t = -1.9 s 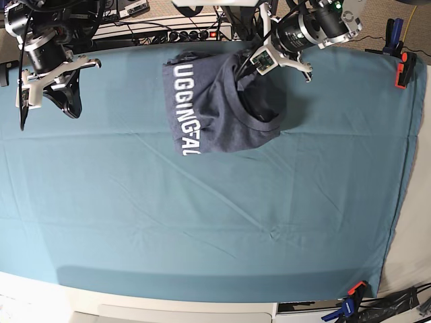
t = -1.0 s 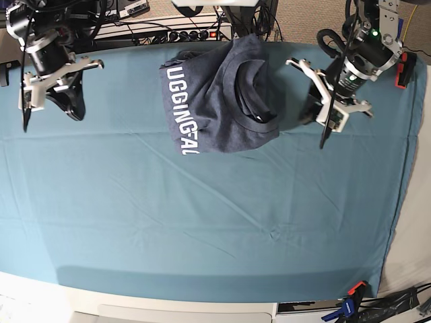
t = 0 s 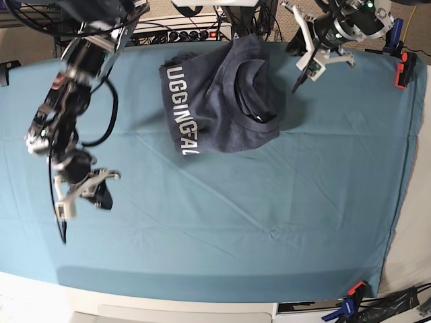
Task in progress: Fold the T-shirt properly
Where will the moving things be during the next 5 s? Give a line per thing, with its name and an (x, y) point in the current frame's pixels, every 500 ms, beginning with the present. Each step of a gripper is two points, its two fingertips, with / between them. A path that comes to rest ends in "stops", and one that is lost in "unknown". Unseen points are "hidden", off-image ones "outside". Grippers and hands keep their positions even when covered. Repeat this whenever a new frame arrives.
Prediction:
robot's left gripper: (291, 54)/(290, 53) (287, 36)/(286, 35) (289, 48)/(289, 47) (253, 25)/(252, 24) (241, 33)/(241, 32) (236, 42)/(236, 41) (234, 52)/(234, 51) (236, 58)/(236, 58) (236, 58)/(236, 57) (254, 60)/(253, 60) (377, 149)/(376, 149)
robot's right gripper: (113, 197)/(113, 197) (164, 218)/(164, 219) (192, 214)/(191, 214) (190, 213)/(190, 213) (191, 205)/(191, 205) (204, 197)/(204, 198) (202, 189)/(202, 189) (202, 189)/(202, 189) (201, 185)/(201, 185) (201, 183)/(201, 183) (188, 180)/(188, 180)

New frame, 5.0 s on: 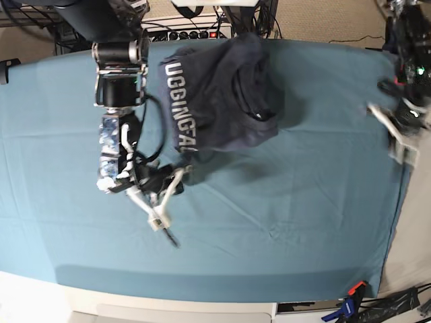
navy T-shirt with white lettering: (223, 99) (223, 99) (223, 99) (223, 99) (223, 99) (223, 101) (224, 102) (223, 104) (220, 118) (229, 133) (235, 137)
robot's left gripper: (380, 144)/(379, 143) (357, 117)/(357, 117) (322, 62)/(321, 62) (275, 31)/(275, 31) (235, 55)/(234, 54) (227, 45)/(227, 44) (241, 55)/(240, 54) (240, 77)/(240, 76) (248, 110)/(247, 109) (258, 156)/(257, 156) (276, 173)/(276, 173)
robot's right gripper: (184, 180)/(184, 180) (186, 181)/(186, 181) (184, 181)/(184, 181) (187, 181)/(186, 181) (187, 181)/(186, 181) (212, 182)/(211, 182) (222, 180)/(222, 180) (222, 159)/(221, 159) (209, 151)/(209, 151) (207, 144)/(207, 144) (202, 137)/(202, 137)

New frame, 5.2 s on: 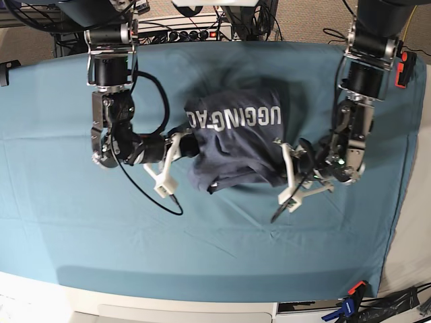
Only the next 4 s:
robot's left gripper: (286, 174)/(286, 173) (323, 170)/(323, 170) (364, 141)/(364, 140) (398, 75)/(398, 75) outside outside outside outside (282, 9)/(281, 9)
robot's right gripper: (195, 141)/(195, 141) (135, 162)/(134, 162) (58, 148)/(58, 148) (25, 87)/(25, 87) (75, 22)/(74, 23) outside outside (141, 5)/(141, 5) (153, 7)/(153, 7)

